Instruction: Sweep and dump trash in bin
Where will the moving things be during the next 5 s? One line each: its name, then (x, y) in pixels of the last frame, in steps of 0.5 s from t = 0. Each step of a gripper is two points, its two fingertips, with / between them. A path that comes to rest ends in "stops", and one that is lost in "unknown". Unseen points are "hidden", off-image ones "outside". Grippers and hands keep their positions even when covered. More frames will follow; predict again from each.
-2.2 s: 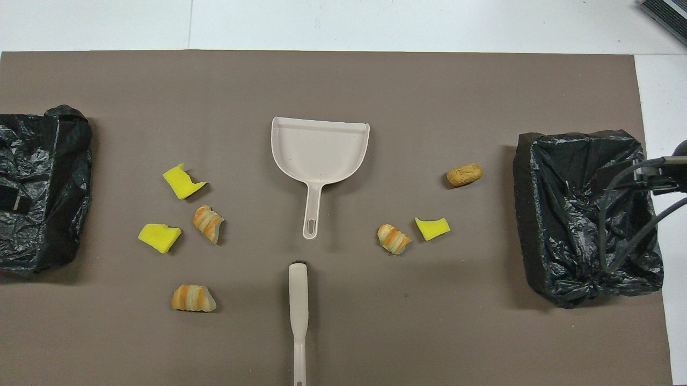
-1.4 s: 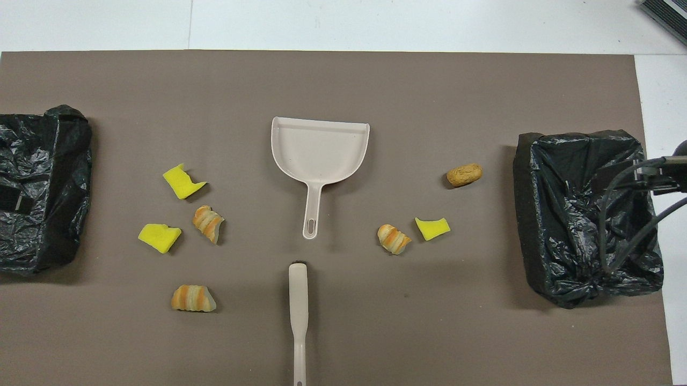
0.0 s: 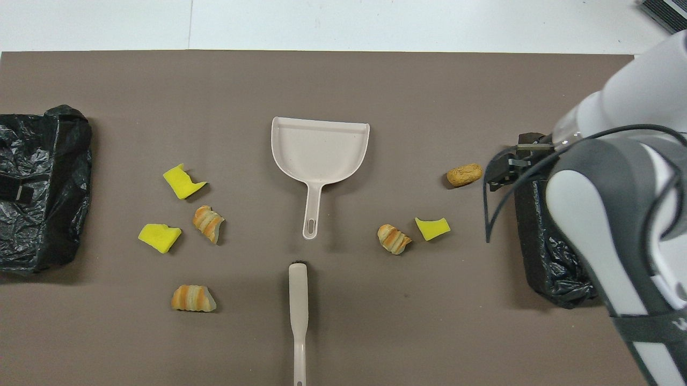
beige dustpan: (319, 163) (319, 163) (319, 163) (319, 163) (318, 166) (318, 166) (317, 166) (310, 165) (321, 148) (342, 124) (356, 128)
robot's left gripper: (26, 196)/outside (27, 196)/outside (26, 196)/outside (30, 197)/outside (43, 211)/outside (46, 221)/outside (61, 229)/outside (90, 247)/(31, 235) (132, 261)/(77, 246) (218, 313)/(167, 299) (283, 345)/(235, 337)
robot's right gripper: (542, 187)/(493, 186) (453, 178)/(408, 173) (401, 181)/(358, 177) (363, 180)/(323, 181) (335, 190)/(299, 196) (328, 190)/(294, 192) (311, 207)/(281, 203) (305, 216)/(287, 214) (325, 200)/(311, 200) (369, 170)/(355, 173) (402, 165)/(390, 174)

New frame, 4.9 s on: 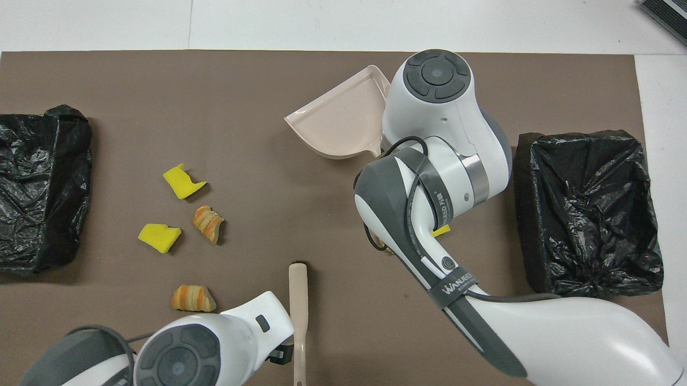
beige dustpan: (354, 123) (363, 154) (365, 182) (371, 192) (371, 191) (362, 194) (366, 213) (368, 218) stops
beige hand brush: (298, 326) (298, 326) (298, 326) (294, 326) (252, 319) (187, 307) (154, 338) (175, 309) (214, 279) (261, 269) (313, 278)
yellow sponge piece: (160, 237) (160, 237) (160, 237) (160, 237) (160, 237) (160, 237) (160, 237) (170, 229) (201, 204) (231, 190) (234, 189)
striped croissant piece: (208, 223) (208, 223) (208, 223) (208, 223) (208, 223) (208, 223) (208, 223) (214, 222) (230, 219) (269, 219) (322, 225)
striped croissant piece: (194, 298) (194, 298) (194, 298) (194, 298) hidden hidden (194, 298) (194, 298) hidden hidden (237, 265)
robot's left gripper: (276, 343)/(227, 334) (313, 347)/(270, 344) (321, 349)/(284, 349) (305, 351)/(292, 352) (278, 329)/(266, 332) (205, 323)/(192, 328) (174, 354)/(161, 361) (193, 321)/(182, 328) (226, 283)/(215, 288) (268, 284)/(257, 285) (318, 300)/(307, 299)
robot's right gripper: (400, 164)/(387, 173) (424, 172)/(416, 184) (422, 198)/(416, 211) (434, 195)/(430, 209) (437, 194)/(434, 208) (420, 193)/(418, 207) (423, 207)/(422, 221) (426, 214)/(425, 228) stops

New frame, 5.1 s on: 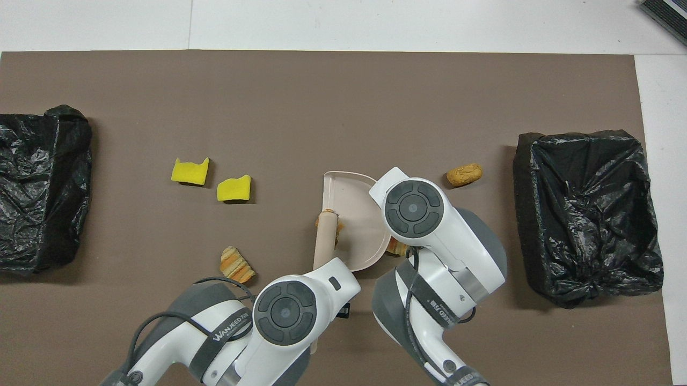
beige hand brush: (320, 279) (280, 293) (220, 310) (236, 290) (288, 280) (324, 277) (303, 248) (235, 205) (162, 187) (152, 200) (198, 222)
yellow sponge piece: (190, 172) (190, 172) (190, 172) (190, 172) (190, 172) (190, 172) (190, 172) (190, 172) (190, 172) (200, 174) (238, 188)
yellow sponge piece: (234, 189) (234, 189) (234, 189) (234, 189) (234, 189) (234, 189) (234, 189) (234, 189) (234, 189) (237, 190) (266, 195)
striped croissant piece: (330, 226) (329, 226) (330, 226) (330, 226) (333, 226) (343, 225) stops
striped croissant piece: (237, 265) (237, 265) (237, 265) (255, 266) (301, 252) (325, 244) (317, 243) (308, 242) stops
robot's left gripper: (324, 301)/(312, 300) (284, 325)/(272, 326) (234, 328)/(222, 333) (240, 306)/(229, 311) (298, 292)/(287, 294) (334, 301)/(322, 300) (321, 276)/(309, 276) (248, 227)/(236, 226) (153, 205)/(141, 204) (149, 224)/(138, 223) (200, 242)/(189, 240)

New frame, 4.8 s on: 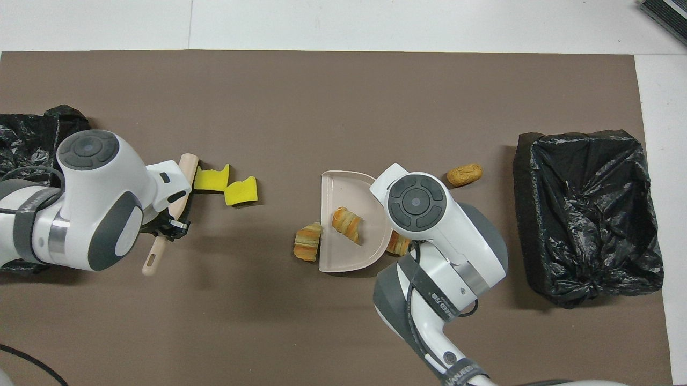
beige dustpan: (365, 221) (355, 216) (346, 212) (349, 210) (357, 202) (372, 194) (424, 186) (511, 184) (614, 209) (678, 245) (661, 235)
beige hand brush: (171, 212) (233, 236) (277, 255) (295, 261) (287, 264) (279, 272) (285, 304) (303, 332) (309, 341) (307, 337) (304, 333)
yellow sponge piece: (211, 178) (272, 200) (318, 201) (342, 205) (352, 196) (369, 187) (423, 178) (507, 177) (608, 200) (669, 232) (618, 207)
yellow sponge piece: (242, 191) (298, 199) (336, 184) (353, 186) (364, 178) (381, 169) (433, 157) (518, 154) (614, 175) (677, 206) (606, 203)
striped croissant piece: (346, 224) (336, 219) (335, 222) (349, 225) (358, 218) (373, 211) (427, 204) (506, 206) (609, 228) (673, 261) (606, 244)
striped croissant piece: (308, 242) (297, 237) (302, 239) (326, 240) (332, 231) (345, 222) (395, 217) (473, 218) (574, 240) (639, 272) (587, 258)
robot's left gripper: (173, 234)/(161, 232) (232, 255)/(222, 253) (279, 278)/(268, 276) (306, 283)/(295, 281) (306, 277)/(295, 277) (288, 291)/(276, 292) (294, 324)/(283, 325) (310, 356)/(299, 357) (317, 364)/(306, 364) (315, 361)/(304, 362) (310, 353)/(299, 353)
robot's right gripper: (423, 212)/(423, 226) (413, 208)/(413, 222) (402, 206)/(401, 220) (407, 201)/(408, 215) (411, 195)/(412, 209) (432, 183)/(433, 197) (494, 171)/(495, 187) (588, 176)/(589, 193) outside outside outside

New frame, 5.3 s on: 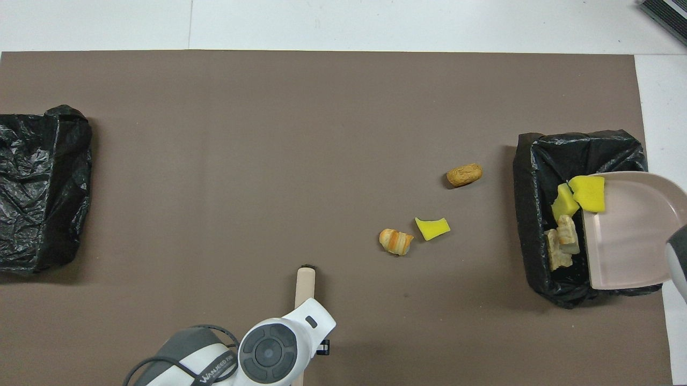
beige dustpan: (652, 229) (680, 242) (650, 229) (566, 191) (484, 161) (423, 147) (387, 136) (347, 135) (320, 144) (304, 171) (297, 184)
yellow sponge piece: (588, 193) (590, 210) (569, 191) (568, 195) (569, 198) hidden (569, 198) stops
robot's left gripper: (309, 344)/(288, 344) (308, 290)/(265, 287) (246, 238)/(200, 227) (173, 203)/(120, 186) (139, 182)/(82, 166) (116, 174)/(57, 160) (107, 177)/(45, 168) (107, 187)/(45, 181) (100, 186)/(38, 182) (85, 184)/(22, 182) (85, 184)/(22, 182)
robot's right gripper: outside outside outside (667, 172)/(670, 190) (560, 174)/(554, 190) (477, 184)/(466, 196) (427, 188)/(412, 194) (354, 187)/(340, 188) (328, 189)/(313, 189) (312, 221)/(298, 222) (324, 224)/(293, 223)

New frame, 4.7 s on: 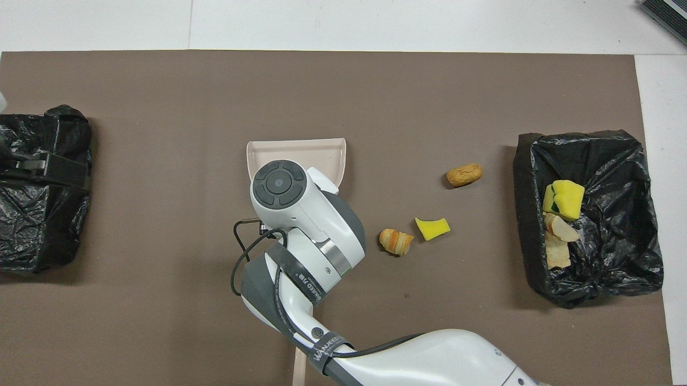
beige dustpan: (297, 184) (297, 184) (297, 184) (297, 184) (297, 184) (297, 184) (297, 184) (297, 181) (296, 170) (293, 163) (280, 193)
beige hand brush: (303, 330) (303, 330) (303, 330) (303, 330) (303, 330) (306, 330) (322, 327) (369, 308) (450, 274) (498, 214) (485, 198)
robot's left gripper: (85, 184)/(22, 182) (85, 184)/(22, 182) (87, 184)/(24, 182) (116, 189)/(52, 185) (223, 188)/(168, 185) (305, 217)/(260, 217) (320, 231)/(280, 230) (321, 230)/(283, 229) (297, 215)/(284, 213) (276, 204)/(264, 197) (240, 219)/(234, 206)
robot's right gripper: (306, 234)/(292, 235) (347, 228)/(305, 227) (334, 275)/(290, 273) (325, 349)/(282, 345) (324, 368)/(287, 364) (313, 365)/(299, 364) (316, 361)/(305, 360) (369, 352)/(357, 350) (455, 309)/(442, 308) (515, 237)/(502, 239) (506, 218)/(495, 221)

